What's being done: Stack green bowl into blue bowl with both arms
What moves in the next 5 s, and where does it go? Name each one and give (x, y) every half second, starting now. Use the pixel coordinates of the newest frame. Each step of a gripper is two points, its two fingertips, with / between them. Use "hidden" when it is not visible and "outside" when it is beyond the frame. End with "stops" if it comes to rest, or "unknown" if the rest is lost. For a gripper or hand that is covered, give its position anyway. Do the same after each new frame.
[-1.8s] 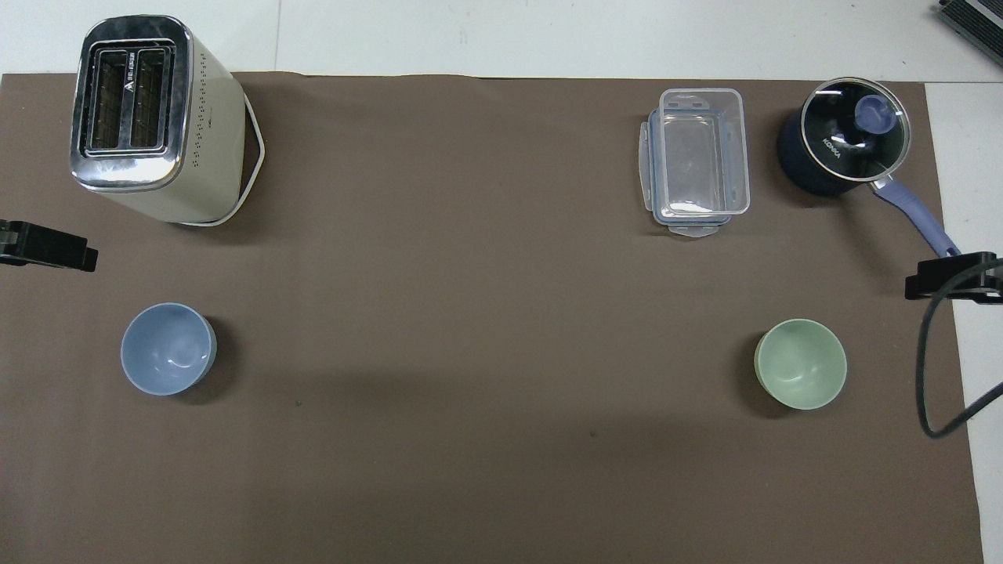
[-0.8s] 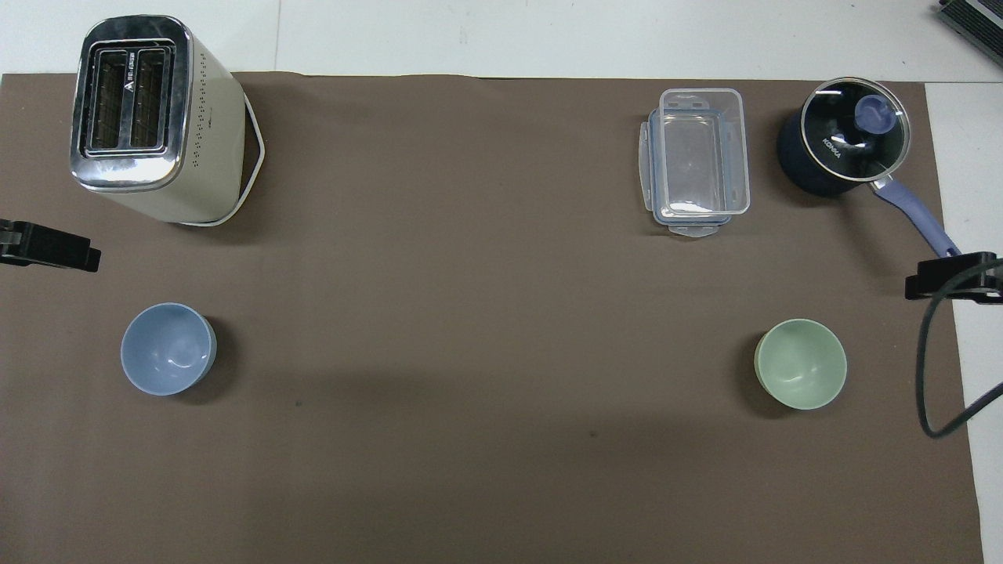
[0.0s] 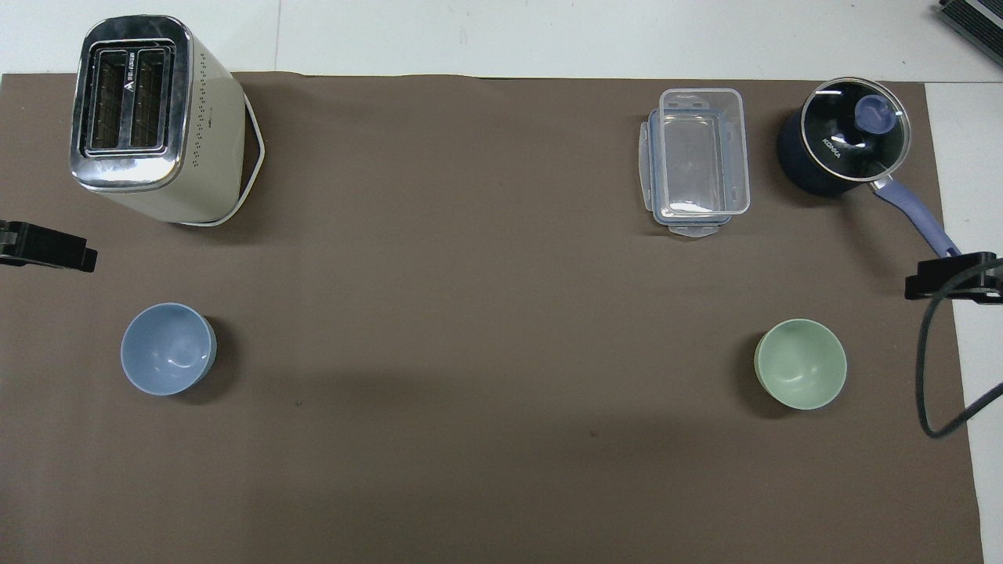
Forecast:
robot's left gripper: (82, 258)/outside (83, 259)/outside (85, 259)/outside (85, 259)/outside (83, 259)/outside (47, 266)/outside (34, 281)/outside (88, 300)/(25, 297) (141, 336)/(87, 336) (149, 352)/(131, 352) (136, 351)/(134, 351)

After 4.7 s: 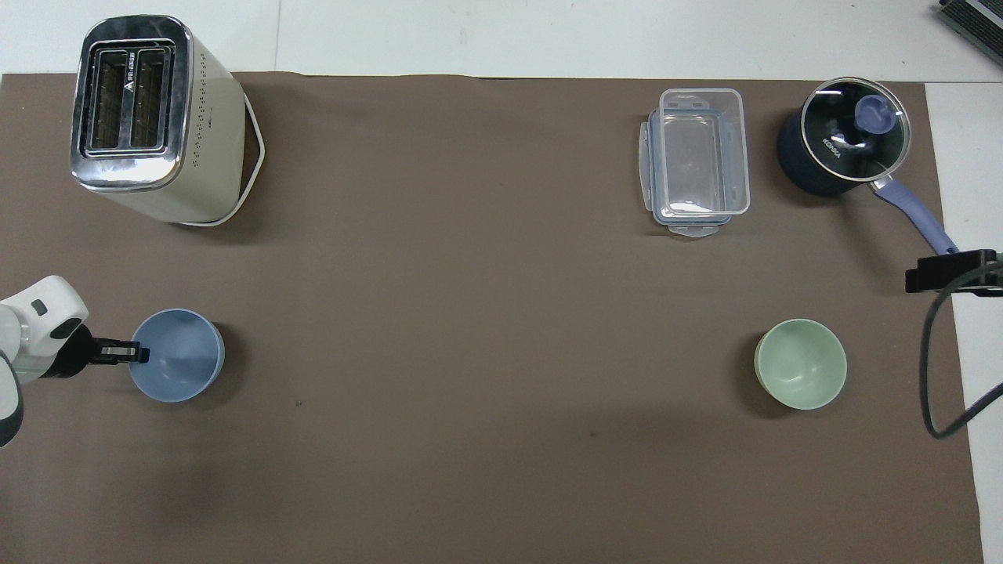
blue bowl: (177, 356) (169, 348) (295, 338) (409, 336) (467, 343) stops
green bowl: (801, 363) (801, 363) (801, 363) (801, 363) (801, 363) (799, 363) (790, 350) (792, 312) (706, 294) (632, 302) (517, 325)
robot's left gripper: (141, 354)/(138, 354) (134, 344)/(132, 344) (234, 330)/(231, 330) (388, 333)/(386, 333) (429, 344)/(426, 344) (431, 341)/(422, 342) (401, 296)/(340, 302) (260, 258)/(185, 259) (144, 238)/(59, 236) (134, 224)/(48, 222) (137, 242)/(53, 237)
robot's right gripper: outside/(915, 280) outside/(917, 280) outside/(916, 286) (927, 297)/(854, 299) (876, 316)/(814, 320) (857, 332)/(801, 337) (831, 335)/(815, 337) (849, 306)/(845, 306) (761, 271)/(757, 272) (623, 299)/(619, 300) (543, 320)/(539, 321)

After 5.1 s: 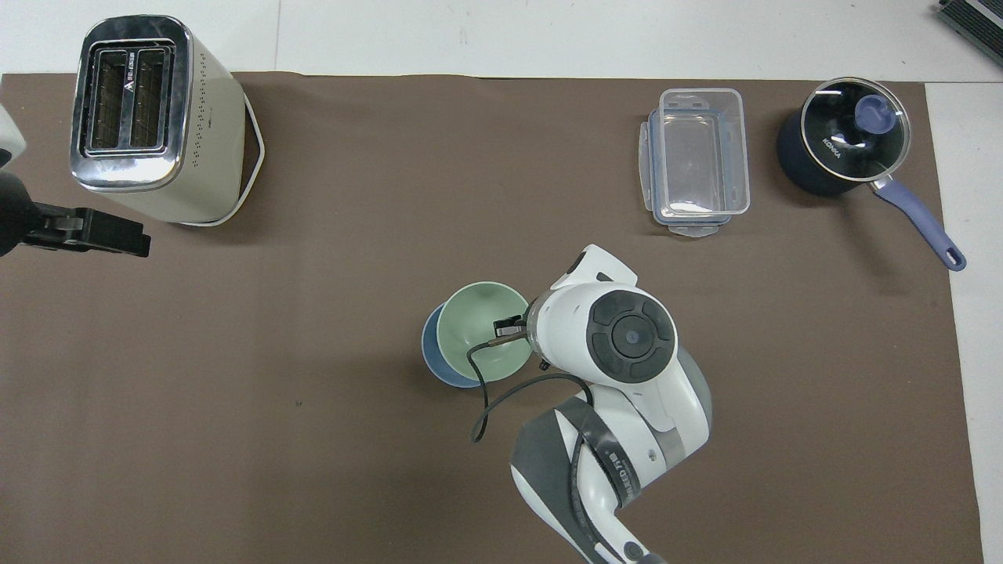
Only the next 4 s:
green bowl: (486, 331) (469, 332) (469, 335) stops
robot's right gripper: (533, 321)/(529, 321) (518, 321)/(514, 321) (518, 322)/(515, 323) (524, 323)/(510, 326) (571, 289)/(513, 298) (718, 248)/(648, 243) (848, 245)/(768, 232) (947, 262)/(854, 246) (980, 270)/(883, 262)

